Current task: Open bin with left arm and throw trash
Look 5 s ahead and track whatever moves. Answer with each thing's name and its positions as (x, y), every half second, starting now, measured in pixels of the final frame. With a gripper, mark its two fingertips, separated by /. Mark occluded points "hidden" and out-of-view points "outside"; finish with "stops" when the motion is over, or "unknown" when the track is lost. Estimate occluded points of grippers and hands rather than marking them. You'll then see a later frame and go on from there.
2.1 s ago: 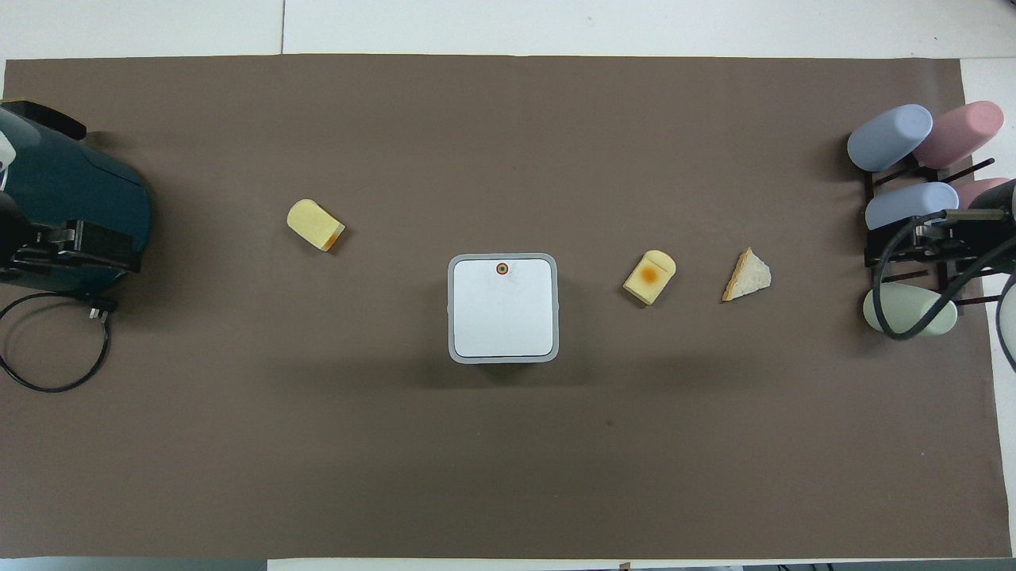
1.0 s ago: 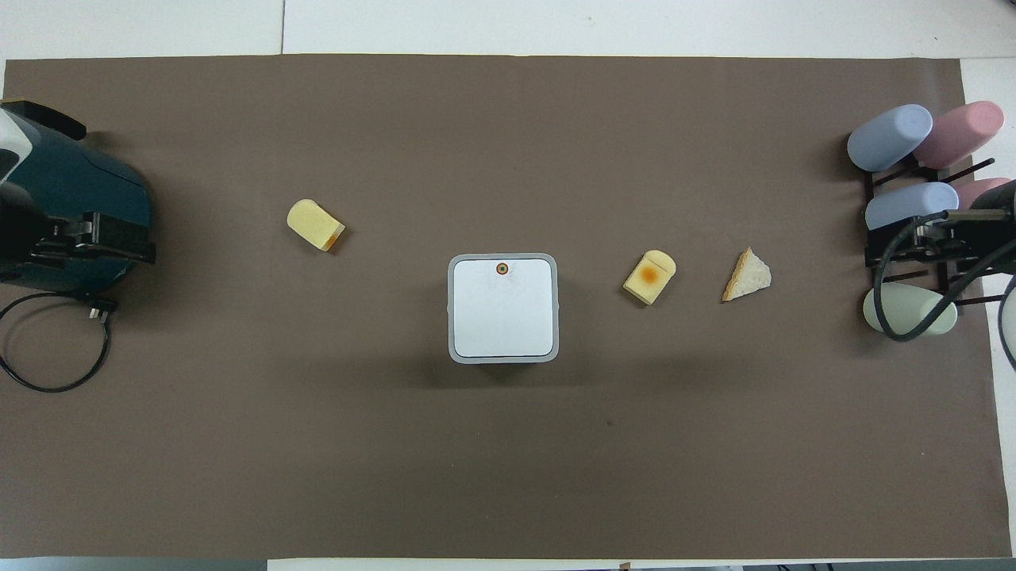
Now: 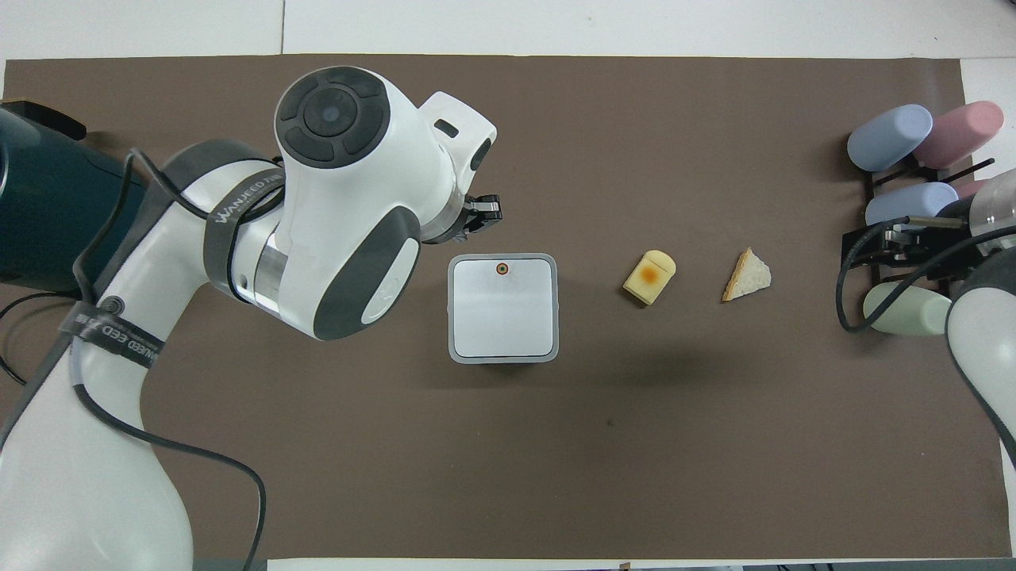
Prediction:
white bin lid: (503, 308) (503, 308) (503, 308) (503, 308) (503, 308) (503, 316) (503, 341) stops
triangular bread slice: (746, 276) (746, 276) (746, 276) (746, 276) (747, 276) (749, 277) (754, 275) (670, 280) (559, 277) (514, 278) (492, 290)
robot's left gripper: (461, 231)/(460, 231) (481, 247)/(480, 247) (494, 258)/(493, 258) (499, 267)/(499, 267) (499, 268)/(499, 268) (498, 267)/(498, 267) (395, 242)/(394, 242) (294, 209)/(251, 221) (295, 186)/(252, 227) (319, 187)/(288, 232) (329, 205)/(297, 247)
robot's right gripper: (925, 270)/(845, 259) (846, 273)/(785, 247) (762, 288)/(713, 255) (765, 300)/(720, 265) (761, 309)/(721, 277) (742, 295)/(732, 287) (754, 286)/(748, 281) (658, 302)/(651, 298) (552, 300)/(545, 296) (507, 308)/(500, 303) (509, 326)/(479, 303)

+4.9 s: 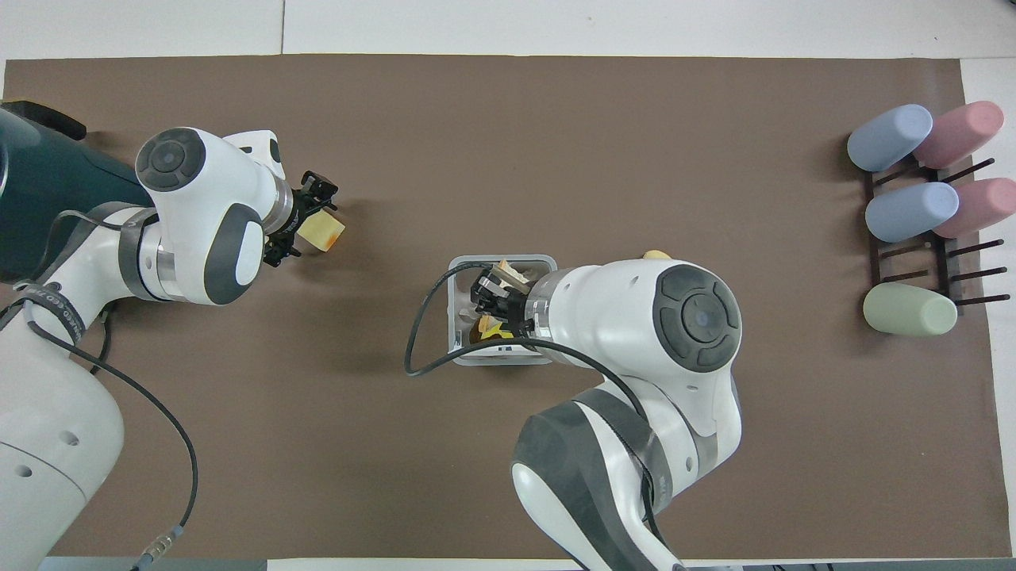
yellow bread chunk: (317, 228) (317, 231) (313, 199) (388, 185) (477, 245) (485, 287) (498, 305) (504, 299) (506, 287) stops
yellow bread chunk with orange spot: (649, 276) hidden (649, 276) (649, 276) (649, 276) (649, 276) (659, 280) (668, 282) (622, 276) (533, 270) (494, 290)
triangular bread slice: (498, 287) (472, 300) (466, 303) (465, 303) (465, 303) (465, 303) hidden hidden (465, 303) stops
robot's left gripper: (329, 205)/(296, 247) (322, 211)/(305, 233) (311, 185)/(304, 195) (379, 156)/(369, 166) (488, 221)/(476, 229) (482, 267)/(469, 273) (500, 288)/(485, 294) (519, 283)/(469, 302) (500, 246)/(441, 273) (322, 170)/(256, 199) (131, 220)/(52, 229)
robot's right gripper: (503, 323)/(483, 307) (530, 329)/(477, 289) (633, 276)/(574, 255) (694, 276)/(638, 257) (678, 293)/(628, 268) (653, 293)/(633, 282) (656, 289)/(652, 286) (670, 292)/(665, 289) (620, 283)/(615, 280) (531, 268)/(527, 264) (498, 300)/(491, 295)

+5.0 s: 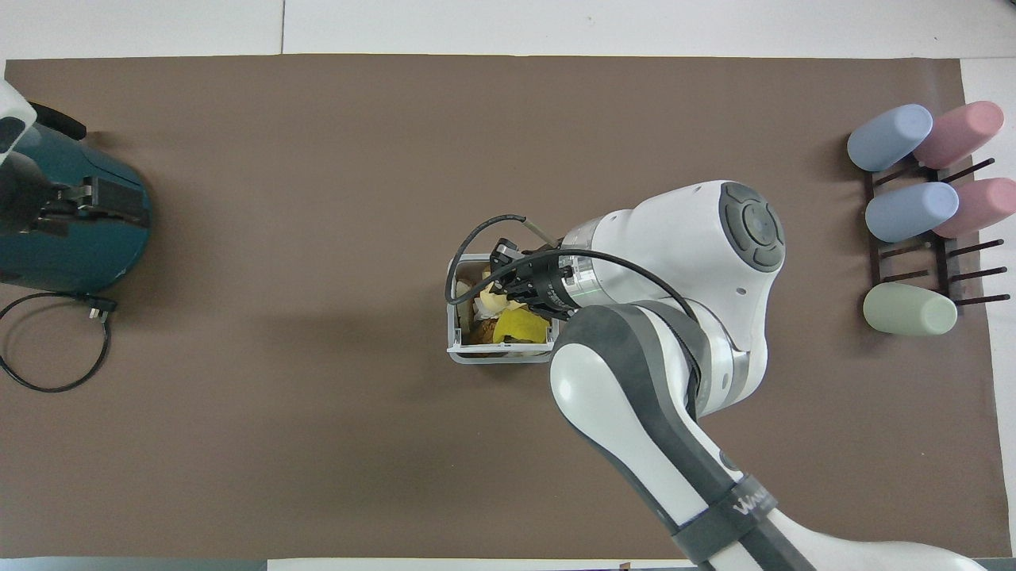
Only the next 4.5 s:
yellow bread chunk with orange spot: (495, 287) (481, 314) (476, 319) stops
robot's left gripper: (140, 217)/(62, 225) (129, 244)/(42, 254) (112, 233)/(23, 244) (127, 246)/(40, 255) (140, 242)/(53, 249) (144, 244)/(57, 250) (151, 249)/(65, 255) stops
robot's right gripper: (499, 295)/(495, 292) (512, 324)/(468, 292) (527, 320)/(475, 282) (627, 272)/(568, 249) (742, 242)/(680, 232) (848, 241)/(780, 233) (889, 229)/(812, 222) (937, 236)/(851, 230) (958, 242)/(871, 233) (953, 252)/(866, 244)

